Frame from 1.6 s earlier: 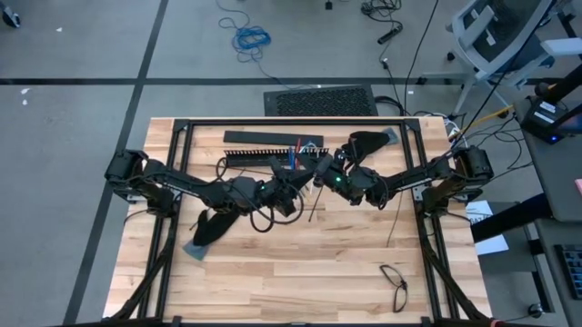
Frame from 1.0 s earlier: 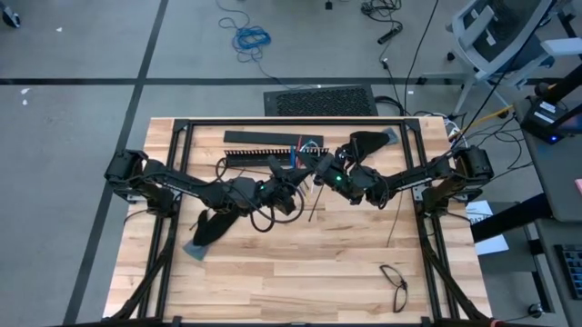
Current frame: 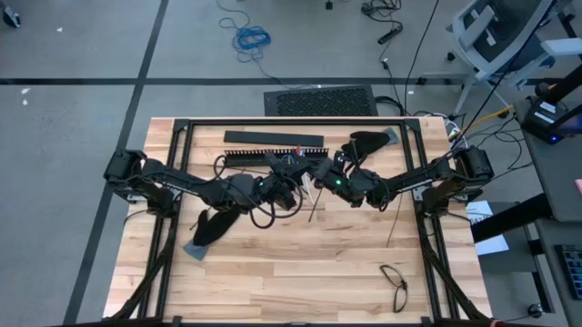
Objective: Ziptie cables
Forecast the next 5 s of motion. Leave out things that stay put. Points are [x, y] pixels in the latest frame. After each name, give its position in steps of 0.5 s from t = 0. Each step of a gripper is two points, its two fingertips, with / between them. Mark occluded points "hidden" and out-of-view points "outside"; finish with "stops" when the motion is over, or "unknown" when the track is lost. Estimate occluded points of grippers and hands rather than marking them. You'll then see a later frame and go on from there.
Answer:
multicolored cable bundle: [296, 171] [290, 174] [284, 178] [279, 180] [277, 181] [276, 181] [275, 181] [275, 181] [275, 181] [273, 183] [276, 189]
black zip tie: [313, 163] [312, 162] [311, 161] [305, 161] [294, 161] [265, 175] [237, 174] [208, 167] [194, 152] stops
black zip tie: [246, 170] [246, 170] [246, 170] [246, 170] [246, 170] [246, 170] [246, 170] [246, 170] [246, 170] [245, 173] [249, 189]
robot's left gripper: [310, 163]/[310, 163] [310, 164]/[310, 164] [310, 164]/[310, 164] [303, 165]/[303, 165] [294, 156]/[294, 156] [264, 177]/[264, 177] [231, 191]/[231, 191] [208, 170]/[208, 170] [195, 157]/[195, 157] stops
robot's right gripper: [296, 157]/[296, 160] [294, 162]/[294, 165] [289, 173]/[291, 176] [288, 178]/[293, 180] [295, 167]/[302, 168] [308, 179]/[319, 178] [278, 200]/[286, 197] [238, 193]/[249, 187] [240, 190]/[249, 189] [249, 198]/[250, 198] [276, 212]/[276, 212]

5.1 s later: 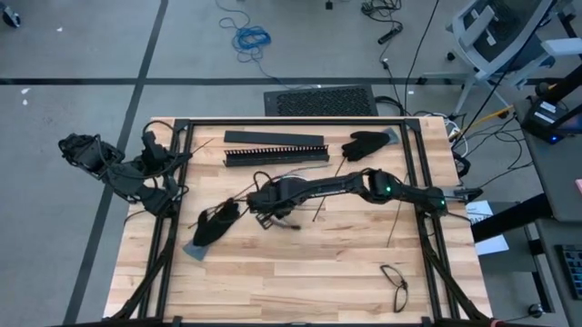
multicolored cable bundle: [277, 191] [295, 176] [321, 174] [299, 191] [286, 204] [286, 211] [286, 211] [286, 211] [285, 210] [284, 209] [278, 210]
black zip tie: [194, 152] [198, 154] [212, 168] [211, 167] [210, 166] [208, 165] [209, 167] stops
robot's left gripper: [196, 157]/[196, 157] [199, 159]/[199, 159] [213, 173]/[213, 173] [212, 171]/[212, 171] [210, 172]/[210, 172] [208, 171]/[208, 171] [209, 172]/[209, 172] stops
robot's right gripper: [282, 208]/[282, 208] [289, 175]/[289, 175] [325, 174]/[325, 174] [273, 196]/[273, 196] [272, 210]/[273, 211] [274, 229]/[285, 228] [258, 243]/[270, 237] [260, 242]/[271, 235] [261, 230]/[272, 224] [261, 223]/[271, 219] [251, 233]/[264, 227]

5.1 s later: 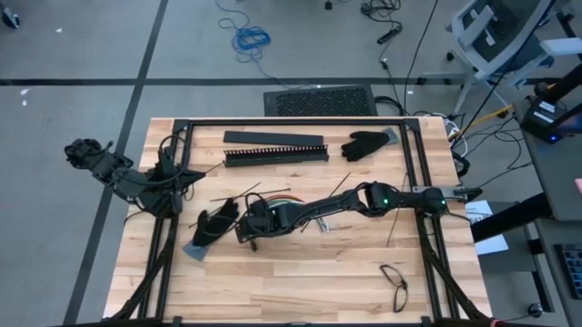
multicolored cable bundle: [277, 210] [276, 210] [279, 210] [287, 207] [299, 198] [314, 188] stops
black zip tie: [325, 202] [322, 203] [322, 201] [323, 193] [328, 180] [336, 168] [339, 163] stops
robot's right gripper: [253, 232]/[266, 228] [260, 238]/[261, 237] [268, 239]/[268, 239] [281, 233]/[281, 233] [297, 214]/[297, 214] [338, 204]/[338, 204] [328, 210]/[329, 210] [317, 213]/[328, 211] [314, 214]/[326, 209] [310, 216]/[319, 206] [317, 218]/[324, 205]

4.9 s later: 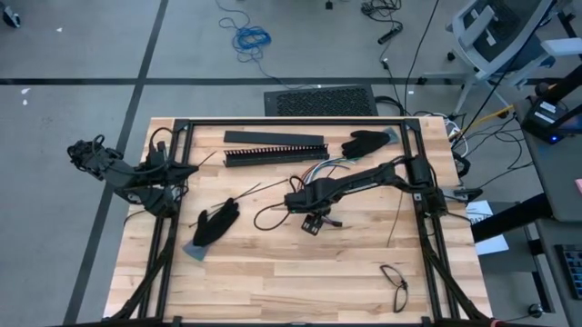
multicolored cable bundle: [316, 185] [316, 185] [316, 185] [315, 183] [316, 167] [313, 146] [307, 141] [301, 135] [296, 134] [296, 140] [295, 145]
black zip tie: [199, 165] [198, 164] [197, 163] [197, 161] [201, 156] [216, 154] [221, 143] [226, 131] [229, 124] [258, 129] [265, 152]
robot's left gripper: [202, 170]/[202, 170] [202, 170]/[202, 170] [202, 168]/[202, 168] [201, 167]/[201, 167] [204, 157]/[204, 157] [224, 158]/[224, 158] [269, 183]/[269, 183] [257, 137]/[257, 137] [237, 142]/[237, 142] [262, 138]/[262, 138] [273, 147]/[273, 147]
robot's right gripper: [317, 218]/[323, 205] [318, 220]/[324, 212] [317, 218]/[320, 215] [314, 212]/[314, 212] [302, 165]/[302, 165] [303, 141]/[303, 141] [291, 130]/[291, 130] [284, 114]/[284, 114] [291, 114]/[291, 114] [286, 123]/[286, 123] [287, 124]/[287, 124]

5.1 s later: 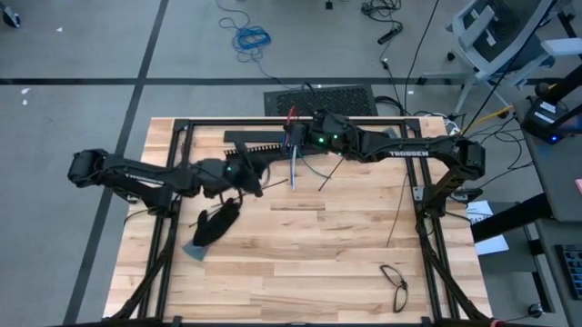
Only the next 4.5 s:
black zip tie: [266, 158] [273, 124] [242, 116] [241, 109] [251, 107] [258, 105] [257, 101] [260, 96] stops
robot's left gripper: [276, 155]/[276, 155] [276, 129]/[276, 129] [248, 128]/[248, 128] [249, 121]/[249, 121] [248, 116]/[248, 116] [264, 114]/[264, 114] [263, 112]/[263, 112] [269, 108]/[269, 108] stops
robot's right gripper: [286, 125]/[286, 125] [284, 126]/[284, 126] [283, 120]/[283, 120] [286, 111]/[286, 111] [286, 112]/[286, 112] [286, 114]/[286, 114] [285, 114]/[285, 114] [283, 118]/[283, 118] [282, 121]/[282, 121] [280, 123]/[280, 123]

